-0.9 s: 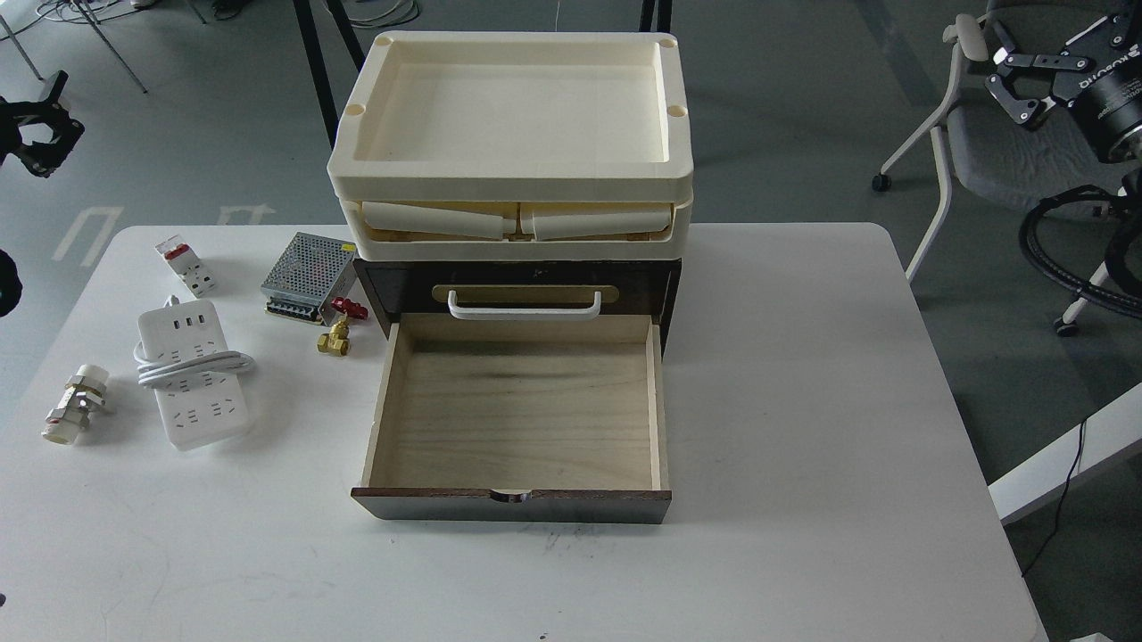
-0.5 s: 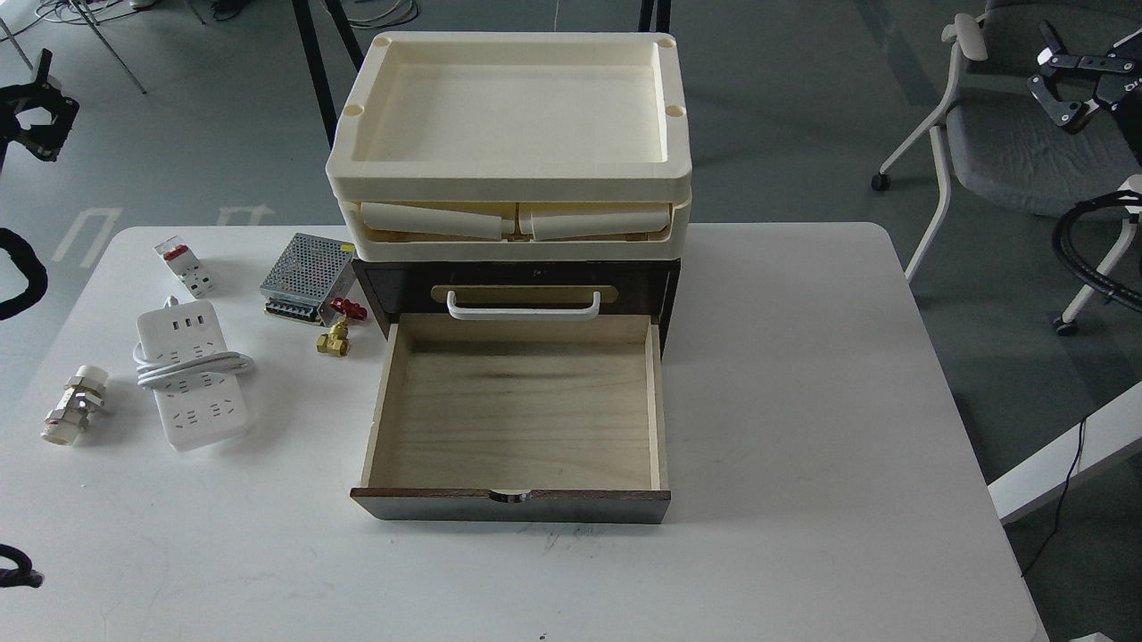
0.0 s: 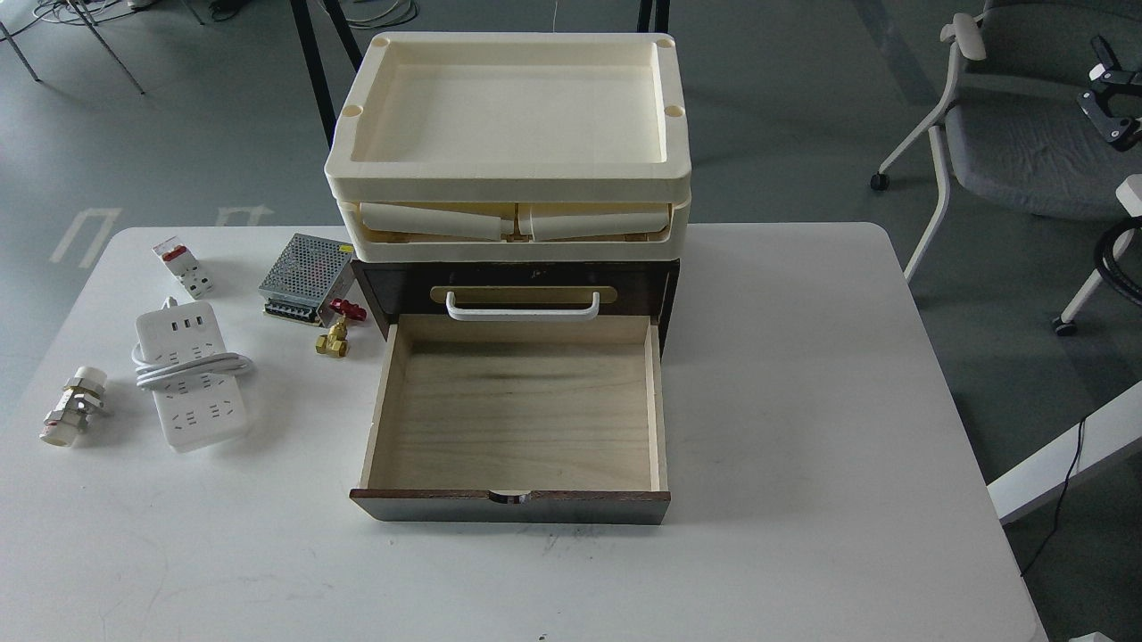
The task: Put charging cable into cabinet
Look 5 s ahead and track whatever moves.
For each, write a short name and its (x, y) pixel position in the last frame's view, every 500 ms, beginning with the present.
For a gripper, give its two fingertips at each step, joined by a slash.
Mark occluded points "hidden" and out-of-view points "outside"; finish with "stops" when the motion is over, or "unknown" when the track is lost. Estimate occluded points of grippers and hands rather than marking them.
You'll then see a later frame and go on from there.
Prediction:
white power strip with coiled cable: (193, 373) (193, 373) (193, 373) (193, 373) (193, 373) (193, 373) (193, 373) (193, 373) (193, 370) (187, 365) (81, 279)
left gripper: outside outside outside (187, 103)/(200, 118) (136, 258)/(188, 303) (137, 319)/(198, 367) (166, 338)/(224, 379) (180, 348)/(232, 383) (169, 337)/(211, 369) (174, 345)/(195, 358) (68, 256)/(82, 262)
right gripper: (1096, 37)/(1081, 100) (1108, 66)/(1094, 123) outside outside outside outside outside outside outside outside outside

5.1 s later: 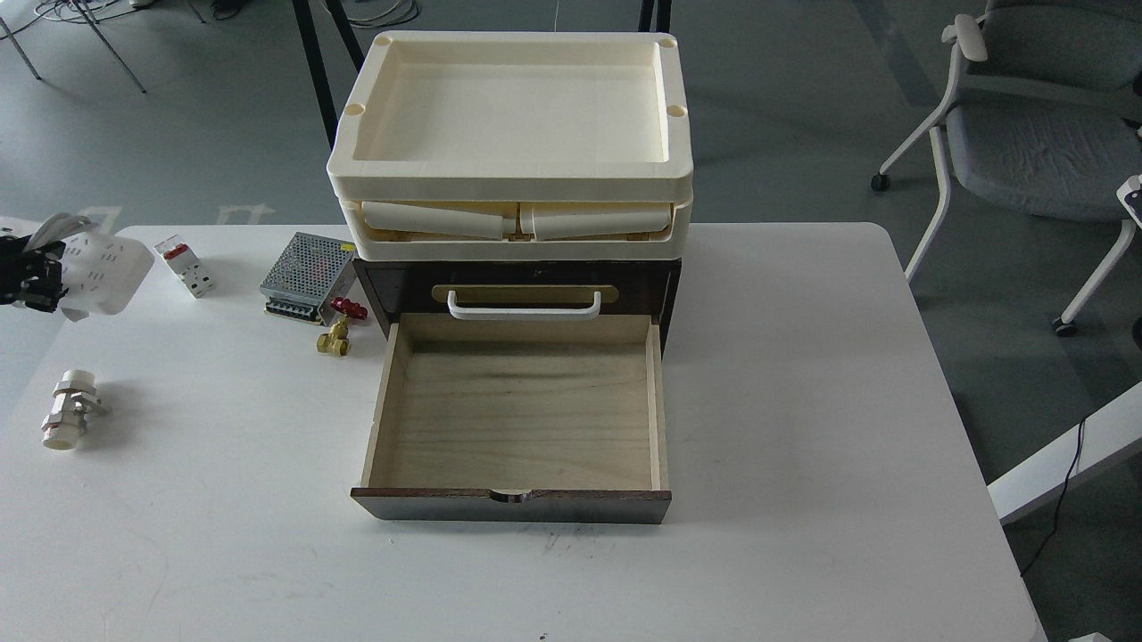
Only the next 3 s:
white power strip with coiled cable: (64, 266) (146, 292) (315, 347) (419, 388) (484, 412) (495, 419) (507, 426)
left gripper: (52, 243)/(64, 248) (125, 259)/(132, 266) (293, 314)/(300, 321) (400, 359)/(407, 366) (439, 365)/(444, 377) (371, 327)/(368, 358) (303, 289)/(293, 339)

